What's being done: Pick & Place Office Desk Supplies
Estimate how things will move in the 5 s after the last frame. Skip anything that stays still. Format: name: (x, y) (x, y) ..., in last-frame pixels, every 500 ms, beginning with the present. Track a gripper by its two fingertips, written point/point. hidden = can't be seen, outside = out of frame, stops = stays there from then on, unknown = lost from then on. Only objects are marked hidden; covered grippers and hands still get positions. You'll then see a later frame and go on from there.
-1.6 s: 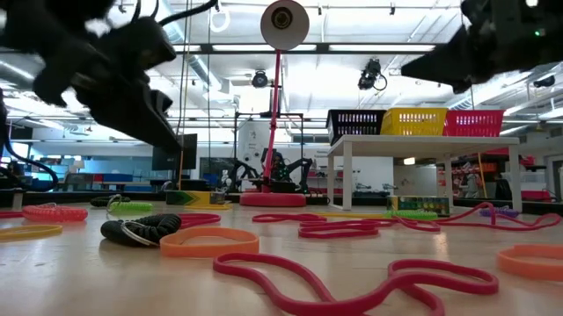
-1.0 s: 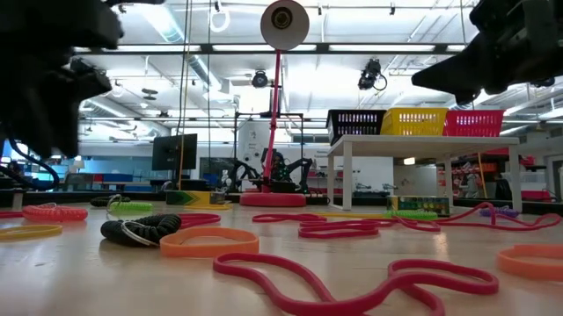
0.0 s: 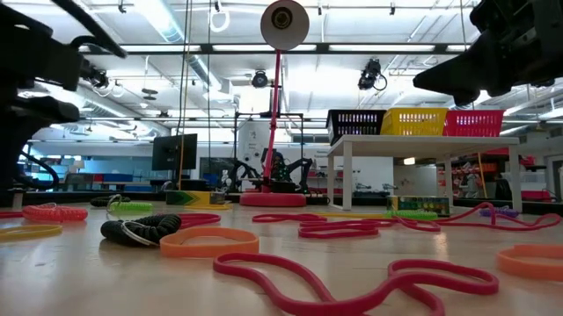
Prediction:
orange spiral wristband: (55, 213) (55, 213) (54, 213) (73, 206) (185, 170) (296, 133) (301, 137) (306, 140) (307, 145) (309, 149) (317, 143)
robot's left gripper: outside (57, 184)/(19, 196) (60, 207)/(30, 218) (42, 199)/(40, 200) (210, 120)/(209, 120) (282, 123)/(281, 123) (292, 127)/(292, 126) (294, 128)/(293, 127) (302, 138)/(298, 135) (295, 142)/(286, 136) (270, 139)/(257, 133)
robot's right gripper: (417, 79)/(414, 81) (417, 80)/(414, 82) (417, 80)/(414, 83) (422, 92)/(420, 95) (443, 76)/(438, 81) (380, 100)/(371, 104) (327, 134)/(322, 131) (312, 135)/(311, 134) (313, 139)/(313, 139) (315, 146)/(315, 146) (318, 152)/(318, 151)

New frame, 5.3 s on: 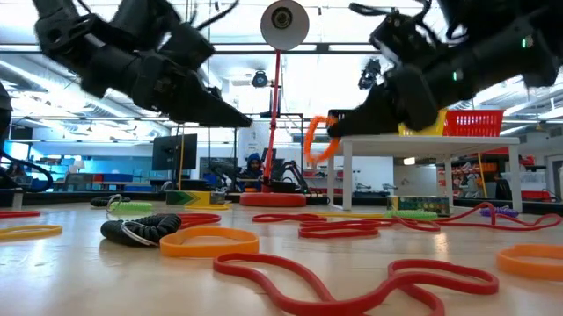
orange spiral wristband: (321, 140) (401, 49) (451, 95) hidden hidden hidden hidden hidden hidden hidden hidden
red rubber band: (396, 224) (396, 224) (396, 224) (396, 224) (396, 224) (396, 224) (396, 224) (396, 224) (396, 223) (389, 209) (361, 143)
robot's left gripper: (249, 122)/(242, 119) (237, 121)/(234, 119) (237, 122)/(234, 120) (237, 121)/(235, 116) (237, 120)/(234, 116) (237, 120)/(234, 116) (237, 120)/(234, 116) (236, 124)/(233, 120) stops
robot's right gripper: (329, 131)/(329, 131) (407, 43)/(408, 44) (452, 89)/(453, 89) (450, 114)/(457, 112) (423, 81)/(430, 83) (389, 74)/(389, 74) (386, 133)/(386, 133) (381, 170)/(369, 169) (409, 224)/(379, 214) (392, 222)/(390, 221) (372, 88)/(371, 88)

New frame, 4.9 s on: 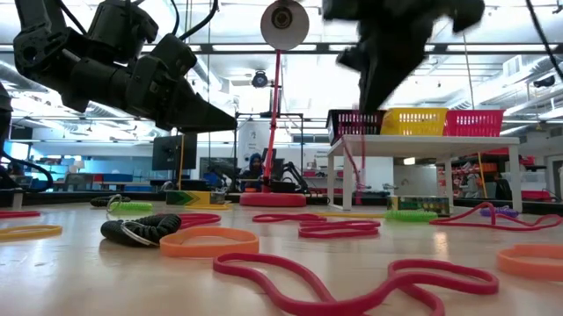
red rubber band: (354, 154) (388, 96) (403, 83) (402, 89) (402, 95) (404, 101) (405, 112) hidden (411, 117) hidden (409, 114)
robot's right gripper: (367, 113)/(367, 113) (391, 50)/(391, 50) (411, 89)/(411, 89) (398, 95)/(404, 90) (396, 68)/(397, 67) (399, 79)/(399, 79) (403, 104)/(412, 105) (394, 101)/(414, 105) (402, 113)/(422, 114) (406, 107)/(407, 106) (396, 106)/(410, 100)

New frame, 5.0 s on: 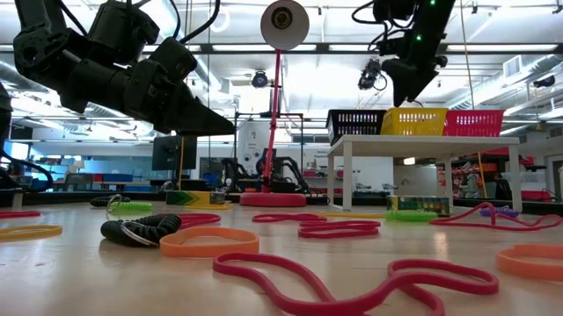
red rubber band: (409, 114) (409, 102) (398, 105) hidden hidden hidden hidden hidden hidden hidden hidden
robot's right gripper: (396, 106)/(410, 100) (397, 95)/(408, 78) (386, 85)/(397, 66) (388, 75)/(390, 74) (406, 109)/(406, 109) (431, 197)/(427, 188) (430, 208)/(425, 198) (413, 207)/(409, 199) (430, 204)/(428, 201) (431, 213)/(426, 205) (428, 217)/(424, 211)

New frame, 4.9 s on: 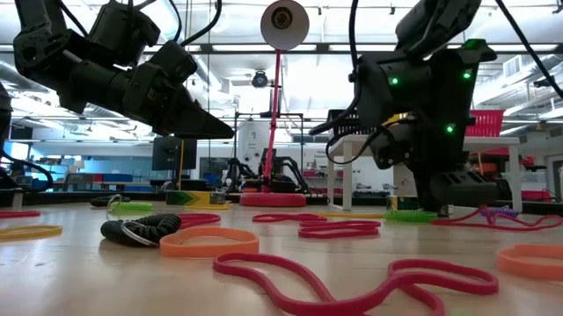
yellow and green crayon box: (419, 206) (404, 194) (391, 179) (392, 170) (371, 162) (357, 155) (362, 154) (373, 161) (374, 167) (366, 167) (356, 164)
robot's right gripper: (427, 216)/(423, 209) (415, 197)/(415, 197) (394, 148)/(394, 148) (405, 137)/(405, 137) (379, 127)/(379, 126) (368, 105)/(367, 104) (360, 97)/(360, 96) (363, 109)/(363, 109) (368, 121)/(368, 121) (359, 113)/(359, 113) (356, 114)/(356, 113)

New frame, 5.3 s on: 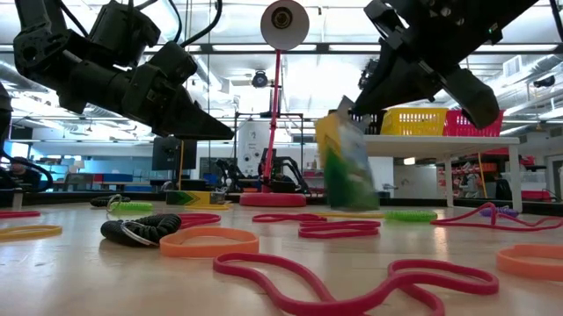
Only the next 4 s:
robot's left gripper: (232, 136)/(229, 133) (231, 136)/(228, 133) (231, 137)/(228, 134) (231, 137)/(228, 134) (231, 137)/(228, 134) (231, 137)/(228, 134) (231, 137)/(228, 134) (231, 138)/(228, 135) (224, 151)/(221, 148)
robot's right gripper: (355, 112)/(354, 112) (353, 118)/(353, 118) (353, 118)/(353, 118) (353, 137)/(353, 137) (357, 130)/(357, 129) (362, 139)/(353, 120) (362, 137)/(351, 112) (361, 94)/(351, 76) (351, 44)/(364, 72)

